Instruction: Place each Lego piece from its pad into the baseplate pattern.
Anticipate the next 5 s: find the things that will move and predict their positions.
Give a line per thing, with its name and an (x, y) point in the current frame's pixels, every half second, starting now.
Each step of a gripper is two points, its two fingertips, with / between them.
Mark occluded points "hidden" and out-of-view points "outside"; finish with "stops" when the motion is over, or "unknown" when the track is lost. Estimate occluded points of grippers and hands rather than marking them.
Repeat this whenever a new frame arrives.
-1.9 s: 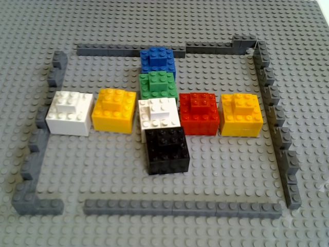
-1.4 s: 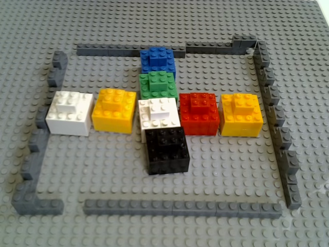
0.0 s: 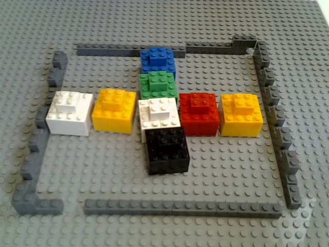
orange-red Lego block: hidden hidden hidden hidden hidden hidden hidden (274, 148) (227, 178) (182, 182) (177, 187)
right white gripper: outside outside outside outside outside outside outside (268, 138)/(302, 128) (220, 168)/(253, 163) (174, 170)/(206, 172) (168, 177)/(198, 178)

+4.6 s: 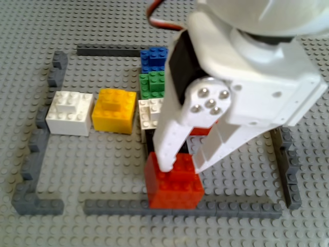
orange-red Lego block: (173, 181) (177, 189) (174, 171) (170, 168) (167, 173) (165, 176) stops
blue Lego block: hidden hidden hidden hidden hidden hidden hidden hidden (0, 199) (15, 133) (49, 72)
blue Lego block: (158, 64) (158, 64) (157, 57) stops
green Lego block: (158, 91) (158, 91) (157, 81) stops
white Lego block: (159, 119) (159, 119) (157, 109) (156, 107) stops
black Lego block: (167, 150) (167, 151) (163, 140) (162, 136) stops
right white gripper: (166, 169)/(197, 171) (169, 179)/(198, 180) (164, 155)/(192, 158) (159, 152)/(188, 155) (148, 157)/(182, 160) (141, 160)/(179, 163) (163, 145)/(188, 147) outside outside outside outside
left light-blue gripper: outside outside outside outside outside outside outside outside outside (0, 98)/(22, 100) (28, 55)/(58, 56)

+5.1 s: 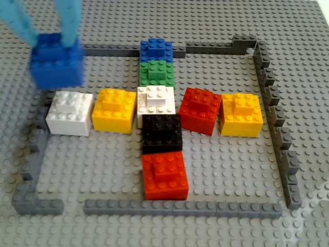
blue Lego block: (57, 61) (72, 59) (86, 57) (100, 57) (110, 63) (120, 70) (123, 82) stops
left light-blue gripper: (35, 44)/(67, 45) (52, 43)/(83, 45) (69, 42)/(98, 44) (86, 43)/(113, 45) (97, 50)/(123, 53) (108, 58)/(134, 60) (113, 66)/(144, 69) (112, 75)/(148, 80) (78, 130)/(98, 140) (35, 175)/(45, 185) (0, 211)/(3, 221)

